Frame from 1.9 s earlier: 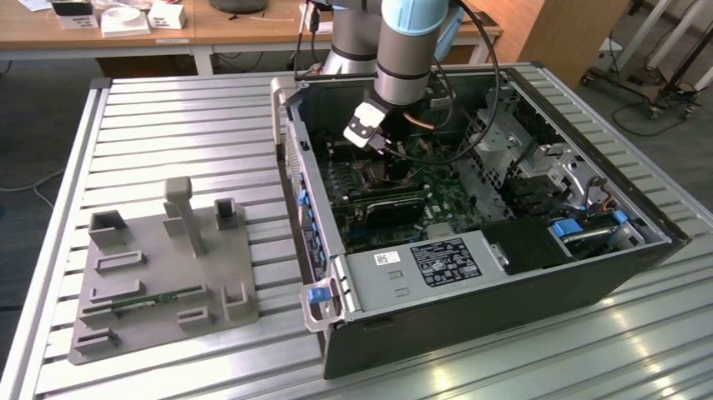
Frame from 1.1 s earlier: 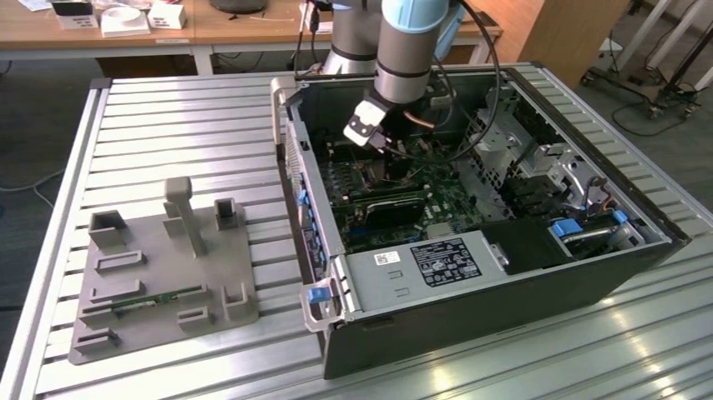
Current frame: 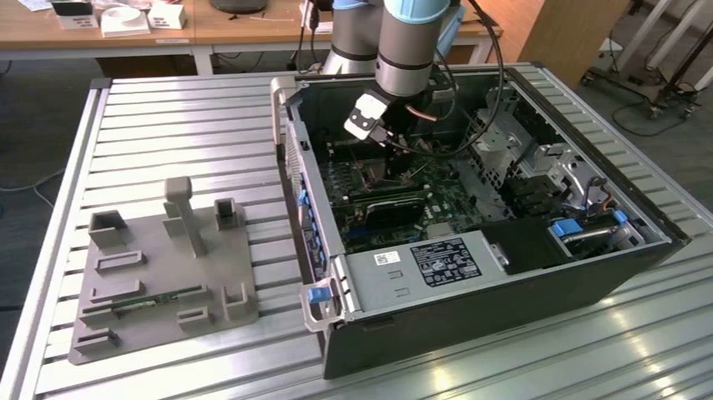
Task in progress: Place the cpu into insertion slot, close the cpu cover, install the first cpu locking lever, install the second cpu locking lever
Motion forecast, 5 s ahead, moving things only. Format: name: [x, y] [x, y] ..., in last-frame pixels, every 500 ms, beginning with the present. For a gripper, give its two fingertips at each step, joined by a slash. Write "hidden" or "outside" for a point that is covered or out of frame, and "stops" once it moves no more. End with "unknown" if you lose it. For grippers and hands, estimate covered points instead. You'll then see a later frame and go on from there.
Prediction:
gripper: [391, 180]/[381, 157] [392, 176]/[382, 153] [392, 175]/[382, 152] [391, 173]/[383, 156] [389, 167]/[385, 159] [387, 163]/[387, 162] [387, 162]/[387, 162] stops

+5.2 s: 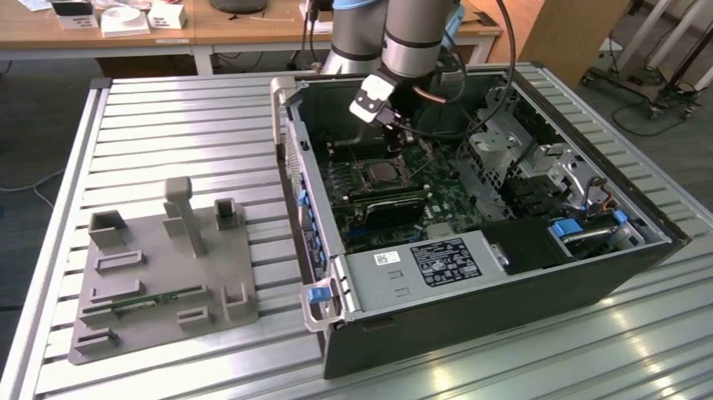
gripper: [390, 157]/[389, 157] [397, 158]/[396, 158] [397, 157]/[397, 157] [398, 152]/[398, 152] [399, 149]/[399, 149] [399, 149]/[399, 149] [402, 148]/[402, 148] [406, 147]/[406, 147] [408, 141]/[407, 141] [416, 140]/[416, 139] [423, 139]/[423, 139]

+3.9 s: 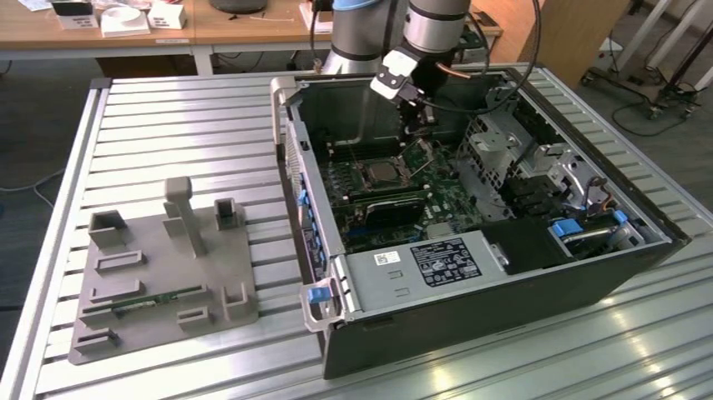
gripper: [407, 141]/[407, 141] [415, 140]/[415, 139] [422, 139]/[422, 139] [427, 138]/[427, 138] [430, 138]/[429, 138] [433, 138]/[433, 138] [440, 138]/[440, 138] [440, 142]/[439, 142] [440, 147]/[440, 147] stops

